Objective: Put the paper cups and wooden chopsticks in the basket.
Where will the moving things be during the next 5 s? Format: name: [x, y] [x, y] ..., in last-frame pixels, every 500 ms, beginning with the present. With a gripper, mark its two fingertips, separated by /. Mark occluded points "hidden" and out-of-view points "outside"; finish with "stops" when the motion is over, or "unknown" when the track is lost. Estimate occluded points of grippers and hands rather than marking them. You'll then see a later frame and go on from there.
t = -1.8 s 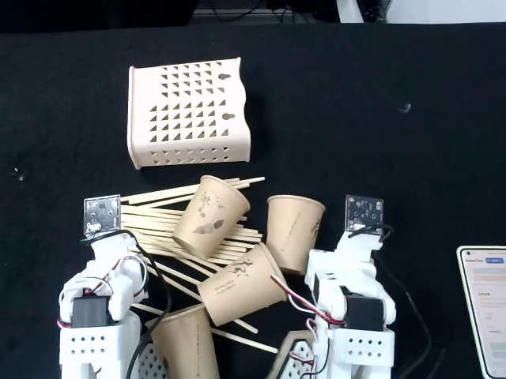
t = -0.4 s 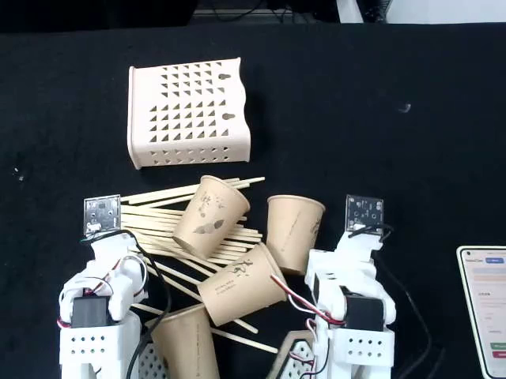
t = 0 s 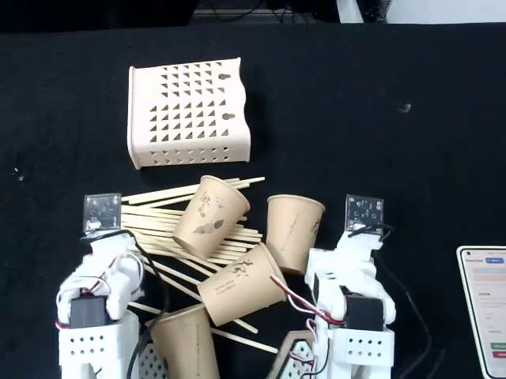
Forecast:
beige plastic basket: [188, 113] [188, 113] [188, 113] [188, 113] [184, 112] [121, 100] [81, 92] stops
left gripper: [103, 261]/[110, 261] [31, 172]/[39, 171] [41, 156]/[86, 144] [85, 134]/[125, 125] [116, 119]/[133, 108] [90, 126]/[93, 116] [35, 125]/[40, 116] [48, 94]/[50, 84] [71, 85]/[70, 73] [102, 92]/[98, 78] [111, 97]/[109, 82]
right gripper: [337, 265]/[348, 265] [341, 173]/[366, 171] [354, 153]/[398, 144] [319, 175]/[355, 166] [303, 190]/[337, 183] [303, 195]/[336, 189] stops

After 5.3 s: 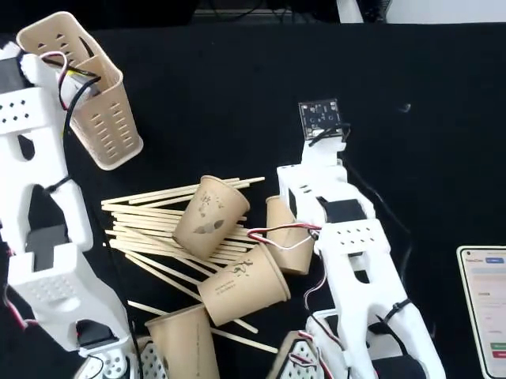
beige plastic basket: [81, 92] [102, 91] [137, 91] [126, 93] [139, 105] [157, 116] [159, 121] [158, 133] [155, 138] [150, 137] [150, 137]
left gripper: [99, 98]/[100, 82] [102, 103]/[104, 93] [111, 101]/[115, 92] [110, 99]/[113, 90] [105, 120]/[109, 111] [107, 124]/[112, 114] [107, 126]/[114, 114] [107, 130]/[115, 115] [99, 127]/[110, 106] [88, 131]/[101, 107] [86, 162]/[94, 145]
right gripper: [303, 195]/[336, 189] [303, 195]/[336, 189] [303, 195]/[336, 189] [303, 195]/[336, 189] [303, 195]/[336, 189] [296, 198]/[329, 191] [273, 201]/[303, 191] [241, 203]/[266, 189] [224, 209]/[246, 192] [230, 214]/[249, 197] [255, 213]/[273, 195]

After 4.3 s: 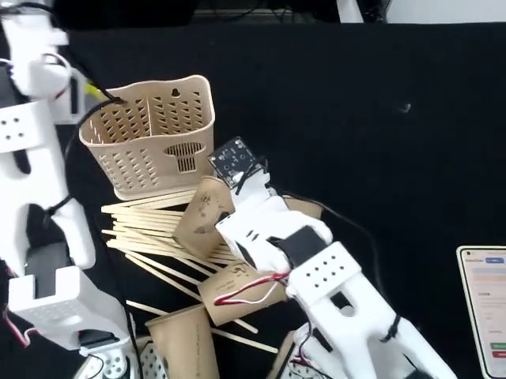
brown paper cup: [294, 234] [294, 234] [294, 234] [294, 234] [294, 234] [300, 206] [307, 177] [303, 151] [263, 133] [222, 114] [189, 101]
left gripper: [89, 121]/[104, 95] [86, 152]/[97, 132] [84, 183]/[89, 170] [85, 211]/[87, 203] [101, 225]/[104, 217] [102, 225]/[104, 218] [103, 225]/[105, 218] [104, 225]/[106, 219] [104, 226]/[106, 221] stops
right gripper: [221, 215]/[241, 198] [246, 214]/[265, 196] [271, 213]/[289, 194] [291, 213]/[306, 193] [294, 219]/[299, 199] [299, 203]/[304, 193] [304, 187]/[309, 187] [301, 170]/[306, 178] [265, 149]/[270, 156] [228, 128]/[234, 133] [202, 120]/[209, 122]

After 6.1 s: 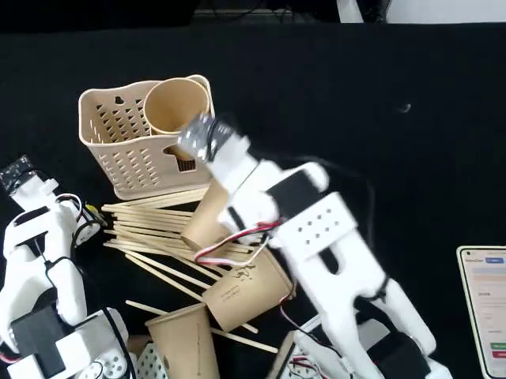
brown paper cup: [217, 219] [217, 219] [217, 219] [217, 219] [216, 217] [212, 210] [207, 199] [202, 201] [231, 196] [287, 190] [316, 194]
brown paper cup: [249, 287] [249, 287] [249, 287] [249, 287] [249, 287] [249, 287] [249, 287] [249, 288] [250, 291] [255, 301] [265, 322]
right gripper: [232, 213]/[251, 193] [229, 222]/[247, 201] [229, 240]/[245, 217] [237, 231]/[255, 208] [226, 225]/[245, 202] [220, 222]/[237, 201] [218, 221]/[231, 204] [210, 221]/[218, 211] [237, 213]/[244, 207] [288, 209]/[295, 203] [314, 214]/[321, 208]

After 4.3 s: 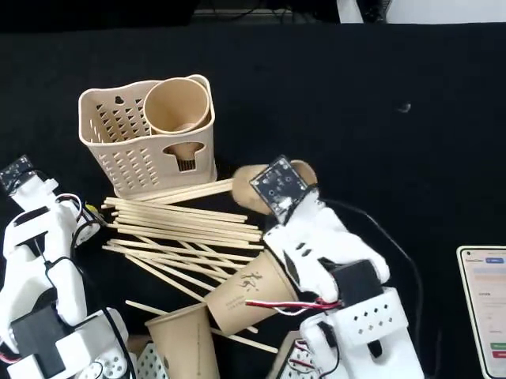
brown paper cup: [275, 188] [304, 192] [321, 192] [316, 115] [221, 79] [202, 82] [186, 85] [178, 95] [177, 115] stops
brown paper cup: [251, 293] [261, 314] [266, 325] [262, 324] [255, 322] [255, 323] [255, 323] [255, 323] [255, 324] [256, 320] [256, 315]
left gripper: [104, 228]/[107, 223] [104, 228]/[107, 223] [104, 228]/[107, 223] [104, 228]/[107, 223] [104, 228]/[107, 223] [104, 228]/[107, 223] [104, 228]/[107, 223] [104, 228]/[107, 223] [104, 228]/[107, 223] [108, 229]/[111, 224] [114, 230]/[118, 224]
right gripper: [278, 208]/[285, 201] [304, 212]/[310, 206] [315, 212]/[323, 206] [308, 141]/[315, 134] [215, 111]/[221, 104] [200, 112]/[206, 106] [184, 104]/[194, 99] [170, 73]/[200, 69] [195, 122]/[223, 107] [277, 219]/[293, 196] [315, 277]/[315, 250]

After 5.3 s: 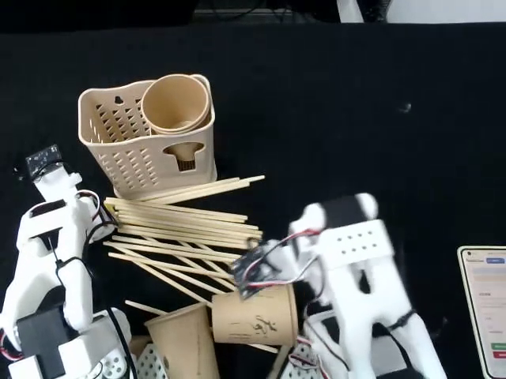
beige plastic basket: [150, 137] [150, 137] [150, 137] [150, 137] [150, 137] [150, 137] [150, 137] [152, 137] [163, 137] [168, 140] [156, 142]
brown paper cup: [179, 119] [179, 119] [179, 119] [179, 119] [179, 119] [179, 119] [179, 119] [182, 119] [197, 115] [203, 110] [185, 105]
brown paper cup: [177, 115] [177, 115] [177, 115] [177, 115] [177, 115] [177, 115] [177, 115] [181, 115] [196, 111] [203, 106] [183, 101]
brown paper cup: [256, 315] [249, 303] [243, 290] [245, 231] [213, 116] [176, 87] [176, 108] [179, 108] [195, 105] [202, 100] [181, 96]
brown paper cup: [184, 348] [186, 343] [188, 338] stops
left gripper: [115, 230]/[119, 224] [115, 230]/[119, 224] [115, 230]/[119, 224] [115, 230]/[119, 224] [115, 230]/[119, 224] [115, 230]/[119, 224] [115, 230]/[119, 224] [118, 234]/[121, 229] [120, 246]/[124, 238] [102, 245]/[107, 235] [65, 225]/[68, 216]
right gripper: [300, 303]/[293, 276] [281, 293]/[279, 274] [261, 283]/[266, 272] [261, 215]/[269, 209] [238, 92]/[248, 88] [200, 60]/[213, 56] [202, 67]/[225, 60] [250, 112]/[277, 103] [314, 170]/[343, 162] [333, 196]/[363, 190] [330, 197]/[360, 191]

